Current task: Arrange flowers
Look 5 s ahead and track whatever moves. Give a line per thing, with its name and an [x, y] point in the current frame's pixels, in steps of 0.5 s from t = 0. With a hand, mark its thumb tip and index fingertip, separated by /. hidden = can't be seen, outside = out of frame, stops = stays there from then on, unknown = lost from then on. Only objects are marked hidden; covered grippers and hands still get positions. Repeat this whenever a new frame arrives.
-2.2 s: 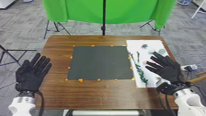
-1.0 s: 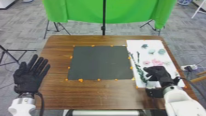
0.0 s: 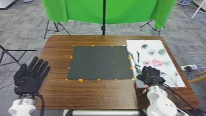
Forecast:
leafy green sprig: [141, 74] [141, 76] [129, 75] [110, 71] [91, 68] [85, 68] [82, 70] [82, 74] [83, 73] stops
right robot hand: [137, 77]/[144, 69] [139, 78]/[145, 70] [128, 76]/[133, 69] [109, 72]/[113, 66] [90, 69]/[93, 64] [85, 69]/[86, 63] [84, 69]/[83, 62] [74, 69]/[80, 64] [73, 78]/[76, 68] [75, 76]/[80, 66] [73, 73]/[79, 64]

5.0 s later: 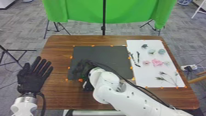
branched stem with olive buds: [168, 78] [168, 78] [168, 78] [168, 78] [168, 77] [139, 68] [109, 59] [104, 63] [99, 70] stops
left robot hand: [27, 63]/[39, 57] [23, 65]/[35, 58] [20, 67]/[32, 60] [19, 68]/[31, 61] [19, 70]/[32, 63] [25, 68]/[37, 61] [31, 65]/[42, 60] [36, 64]/[47, 59] [38, 64]/[49, 59] [34, 65]/[45, 60] [30, 66]/[42, 60]
right robot hand: [73, 73]/[79, 64] [120, 65]/[129, 58] [159, 61]/[170, 56] [168, 81]/[177, 73] [169, 77]/[175, 73] [139, 68]/[145, 64] [109, 58]/[115, 55] [103, 63]/[108, 60] [98, 68]/[103, 66] [104, 64]/[110, 60] [110, 60]/[117, 55]

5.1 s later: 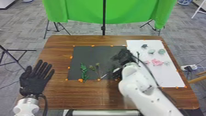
dark forked sprig: [135, 59] [135, 59] [135, 59] [132, 59] [124, 63] [114, 69] [113, 72] stops
left robot hand: [29, 67]/[41, 61] [26, 68]/[38, 62] [28, 68]/[39, 63] [28, 69]/[39, 63] [29, 68]/[40, 64] [30, 68]/[41, 63] [31, 68]/[42, 63] [31, 68]/[42, 63] [31, 69]/[42, 64] [31, 70]/[42, 65] [26, 67]/[38, 61]
right robot hand: [111, 59]/[118, 53] [132, 54]/[140, 47] [131, 57]/[135, 50] [129, 58]/[133, 52] [121, 60]/[126, 54] [113, 65]/[119, 60] [114, 65]/[119, 61] [113, 65]/[120, 60] [111, 64]/[120, 59] [116, 60]/[125, 56] [130, 63]/[136, 56]

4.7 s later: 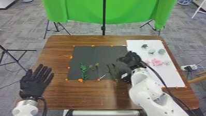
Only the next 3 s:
small pink flower: [146, 63] hidden hidden [118, 58] hidden [76, 72] [76, 73]
left robot hand: [30, 70]/[41, 65] [24, 66]/[36, 59] [21, 64]/[34, 57] [19, 66]/[34, 59] [25, 66]/[38, 60] [28, 65]/[39, 59] [27, 65]/[39, 60]
right robot hand: [117, 60]/[127, 54] [136, 64]/[140, 57] [141, 64]/[143, 58] [110, 58]/[111, 51] [72, 61]/[71, 54] [74, 68]/[73, 60] [83, 65]/[83, 55]

